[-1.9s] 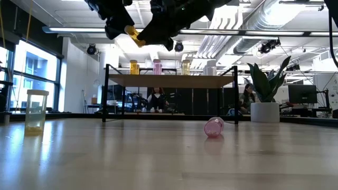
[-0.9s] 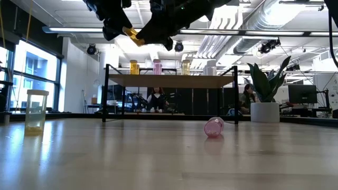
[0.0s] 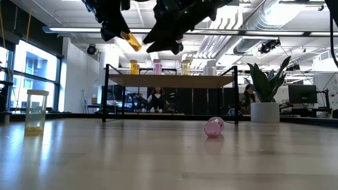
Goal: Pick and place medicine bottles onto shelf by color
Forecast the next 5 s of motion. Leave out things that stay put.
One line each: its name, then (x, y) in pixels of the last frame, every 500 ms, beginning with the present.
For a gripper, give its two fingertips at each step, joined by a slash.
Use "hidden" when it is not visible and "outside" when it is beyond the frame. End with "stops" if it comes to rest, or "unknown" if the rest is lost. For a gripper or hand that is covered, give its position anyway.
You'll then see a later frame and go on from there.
amber medicine bottle: (130, 41) (125, 37) (122, 38) (126, 52) (128, 62) (128, 65) stops
robot's left gripper: (129, 39)/(129, 33) (117, 31)/(118, 28) (122, 34)/(124, 32) (126, 51)/(127, 48) (127, 57)/(128, 55) (128, 61)/(128, 59) (128, 61)/(128, 59) (128, 61)/(128, 59) (128, 61)/(128, 59) (128, 57)/(128, 55) (119, 49)/(120, 48)
robot's right gripper: (144, 43)/(146, 51) (150, 34)/(153, 42) (153, 38)/(156, 45) stops

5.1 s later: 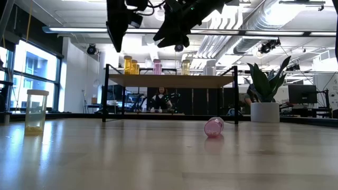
pink medicine bottle: (214, 127) (214, 127) (214, 127) (214, 127) (214, 127) (214, 127) (214, 127) (214, 127) (214, 127) (215, 127) (196, 122)
robot's left gripper: (118, 52)/(118, 50) (118, 60)/(119, 59) (121, 61)/(122, 60) (120, 60)/(121, 59) (111, 43)/(112, 41) (116, 16)/(117, 9) (105, 17)/(103, 8) (90, 8)/outside (82, 2)/outside (80, 3)/outside (75, 9)/outside
robot's right gripper: (154, 40)/(158, 46) (154, 40)/(158, 46) (154, 40)/(158, 46) (154, 40)/(158, 46) (163, 20)/(167, 29) outside/(181, 11) (191, 17)/(202, 29) (194, 49)/(213, 58) (200, 103)/(223, 107) (204, 132)/(227, 133) (206, 132)/(215, 133)

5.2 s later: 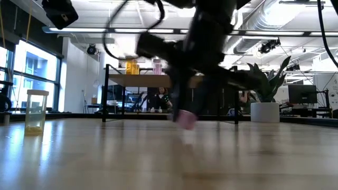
pink medicine bottle: (184, 119) (91, 55) (64, 1) (82, 1) (83, 1) (83, 1) (81, 1) (81, 1) (81, 1) (82, 9) (99, 17)
robot's left gripper: (72, 12)/outside (61, 6)/outside (62, 10)/outside (73, 5)/outside (84, 13)/outside (84, 4)/outside (83, 3)/outside outside outside (85, 12)/outside (99, 20)/(94, 13)
robot's right gripper: (182, 125)/(191, 127) (86, 59)/(94, 68) outside/(64, 2) outside/(80, 1) outside/(80, 2) outside/(83, 6) outside/(80, 2) outside/(80, 3) outside/(82, 5) outside/(95, 16) outside

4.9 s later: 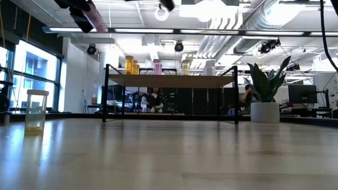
pink medicine bottle: (93, 16) (122, 22) (139, 28) (151, 49) (153, 64) stops
robot's left gripper: (94, 20)/(89, 12) (119, 22)/(118, 18) (137, 27)/(137, 24) (148, 46)/(149, 43) (151, 59)/(152, 58) stops
robot's right gripper: outside/(122, 1) outside/(163, 1) (182, 11)/(188, 17) (187, 19)/(193, 24) (190, 24)/(195, 27) stops

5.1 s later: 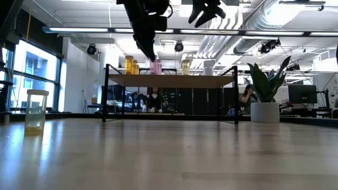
robot's left gripper: (153, 61)/(153, 60) (153, 61)/(153, 60) (155, 61)/(155, 59) (156, 60)/(157, 59) (155, 61)/(156, 59) (155, 61)/(156, 59) (153, 59)/(155, 56) (150, 53)/(151, 50) (133, 30)/(133, 24) (119, 32)/(118, 23) (96, 52)/(92, 42)

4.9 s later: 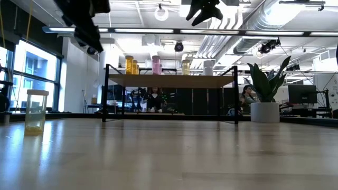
pale yellow medicine bottle: (36, 112) (36, 112) (36, 112) (36, 112) (36, 112) (37, 111) (38, 111) (52, 104) (86, 84) (120, 64) (147, 46)
robot's left gripper: (102, 51)/(98, 41) (65, 59)/(54, 47) (35, 76)/(14, 64) (33, 98)/(14, 89) (35, 116)/(18, 112) (43, 129)/(27, 128) (48, 130)/(34, 129) (44, 130)/(37, 129) (60, 118)/(52, 116) (120, 89)/(117, 86) (154, 57)/(153, 54)
robot's right gripper: (187, 21)/(192, 26) (187, 20)/(192, 25) (184, 15)/(189, 21) (182, 11)/(187, 17) (182, 10)/(187, 17) (181, 9)/(186, 16) (181, 9)/(186, 16) (181, 9)/(186, 16) outside/(178, 4) outside outside

